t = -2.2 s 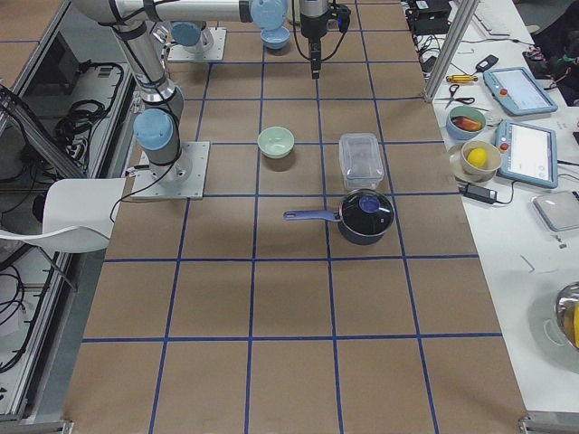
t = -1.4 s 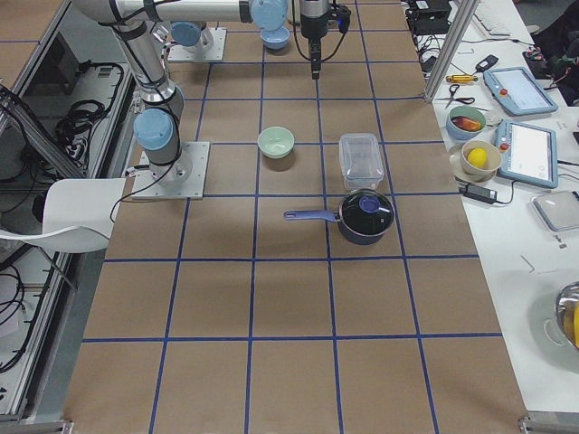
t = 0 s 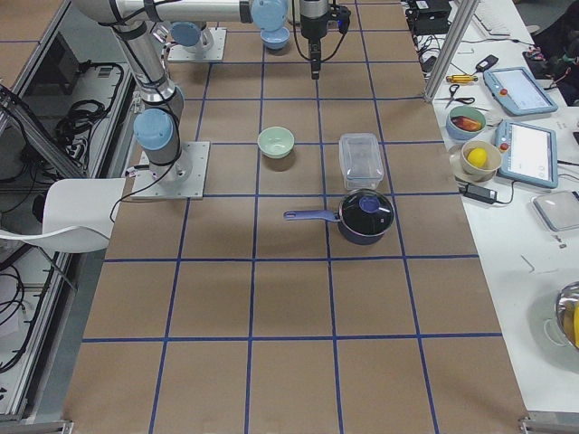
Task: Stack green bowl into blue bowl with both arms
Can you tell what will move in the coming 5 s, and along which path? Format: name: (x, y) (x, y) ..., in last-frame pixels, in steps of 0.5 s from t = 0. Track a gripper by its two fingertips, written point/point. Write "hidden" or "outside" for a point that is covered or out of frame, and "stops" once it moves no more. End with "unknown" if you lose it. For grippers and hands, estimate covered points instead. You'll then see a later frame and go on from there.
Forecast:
blue bowl: (275, 38) (275, 38) (275, 38) (275, 38) (275, 38) (279, 39) (290, 43) (300, 47) (310, 58) (318, 77) (321, 87)
robot's left gripper: outside outside (286, 9)/(286, 20) (272, 35)/(272, 46) (271, 38)/(272, 50) (273, 47)/(273, 51) (282, 43)/(282, 43) (297, 45)/(297, 46) (314, 66)/(314, 67) (325, 88)/(325, 89) (323, 92)/(323, 92)

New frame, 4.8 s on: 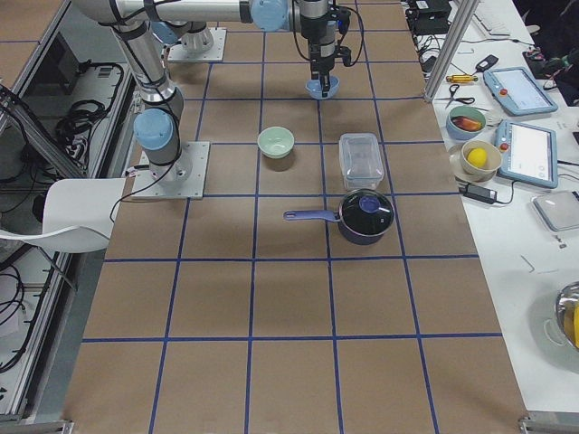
green bowl: (276, 142) (276, 142) (276, 142) (276, 142) (276, 142) (276, 142) (276, 142) (278, 140) (308, 109) (318, 93) (318, 87)
robot's left gripper: (324, 93)/(325, 94) (319, 94)/(319, 94) (320, 88)/(321, 94) (326, 56)/(328, 70) outside/(323, 12) outside outside stops
robot's right gripper: (314, 61)/(315, 78) (314, 61)/(315, 79) (314, 62)/(315, 79) (313, 65)/(314, 82) (304, 95)/(306, 113) (278, 136)/(278, 154) (270, 150)/(269, 164) (276, 155)/(276, 157) (301, 130)/(301, 132) (320, 93)/(319, 94) (317, 85)/(317, 86)

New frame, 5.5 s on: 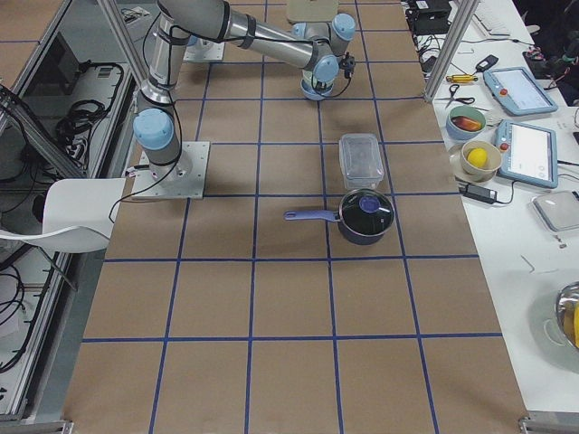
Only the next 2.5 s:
robot's right gripper: (316, 88)/(316, 89) (322, 78)/(321, 90) (328, 56)/(329, 72) (326, 57)/(330, 74) stops

